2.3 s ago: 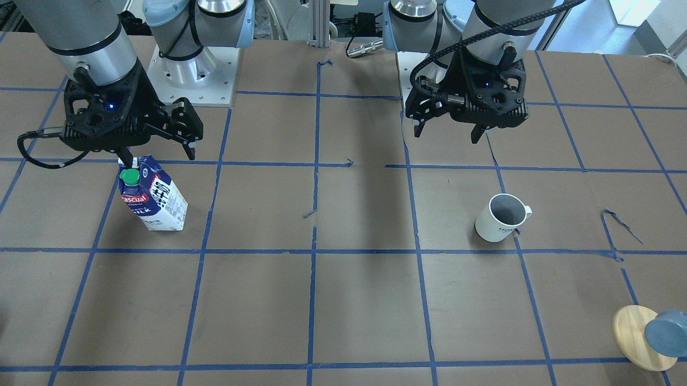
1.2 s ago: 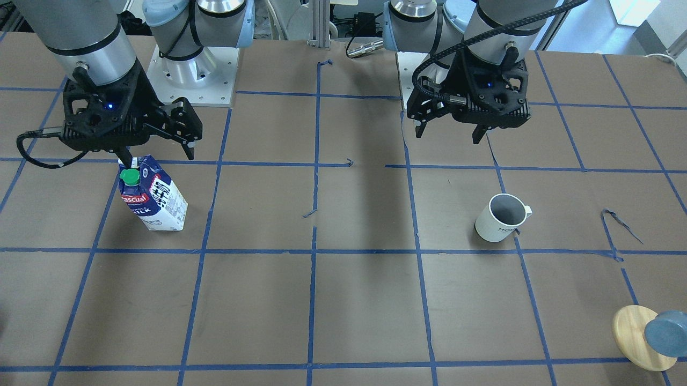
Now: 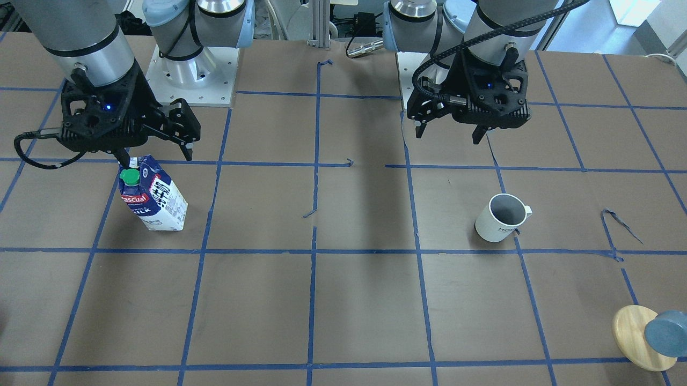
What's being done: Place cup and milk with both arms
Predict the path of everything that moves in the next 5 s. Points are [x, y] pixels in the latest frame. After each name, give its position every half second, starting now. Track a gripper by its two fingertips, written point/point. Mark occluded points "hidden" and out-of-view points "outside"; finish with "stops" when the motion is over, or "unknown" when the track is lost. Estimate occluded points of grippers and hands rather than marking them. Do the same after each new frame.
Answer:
white mug: [501, 218] [501, 218] [501, 218] [501, 218] [501, 218] [501, 218] [499, 218] [476, 225] [414, 233] [366, 236] [344, 237]
robot's left gripper: [471, 141]/[420, 136] [471, 140]/[420, 135] [471, 148]/[421, 144] [489, 185]/[445, 181] [495, 212]/[456, 210] [497, 209]/[462, 209] [485, 211]/[473, 211] [473, 216]/[471, 216] [401, 228]/[399, 228] [316, 225]/[314, 225] [300, 236]/[297, 236]
robot's right gripper: [187, 157]/[130, 162] [187, 158]/[130, 163] [186, 158]/[129, 163] [186, 158]/[129, 163] [186, 158]/[129, 163] [186, 158]/[129, 163] [185, 158]/[129, 163] [169, 162]/[111, 168] [132, 175]/[78, 176] [155, 181]/[109, 180] [165, 183]/[122, 183]

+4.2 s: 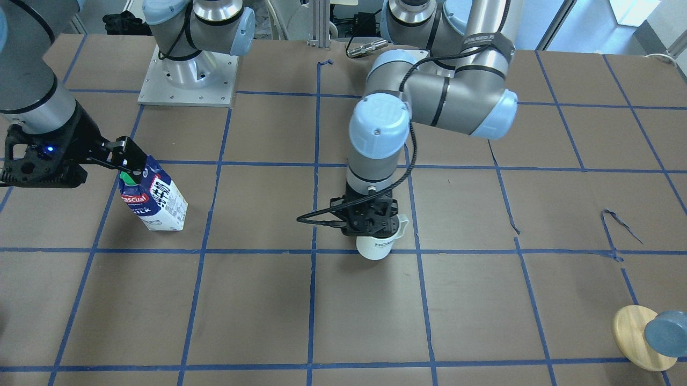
blue and white milk carton: [153, 195] [152, 195] [151, 195] [150, 195] [161, 196] [203, 211] [245, 225] [274, 234] [277, 230] stops
white mug: [379, 235] [357, 236] [336, 238] [317, 239] stops
robot's left gripper: [361, 227]/[359, 227] [302, 229]/[301, 229] [313, 239]/[297, 239] [367, 235]/[322, 234] [415, 174]/[365, 173] [471, 146]/[420, 143] [492, 145]/[440, 142] stops
robot's right gripper: [138, 178]/[87, 177] [162, 183]/[118, 182] [163, 182]/[122, 182] [148, 181]/[131, 180] [153, 176]/[139, 177] [212, 184]/[198, 186] [266, 208]/[252, 209] [272, 217]/[258, 217] [276, 214]/[263, 215] [281, 213]/[261, 214] [285, 208]/[237, 212]

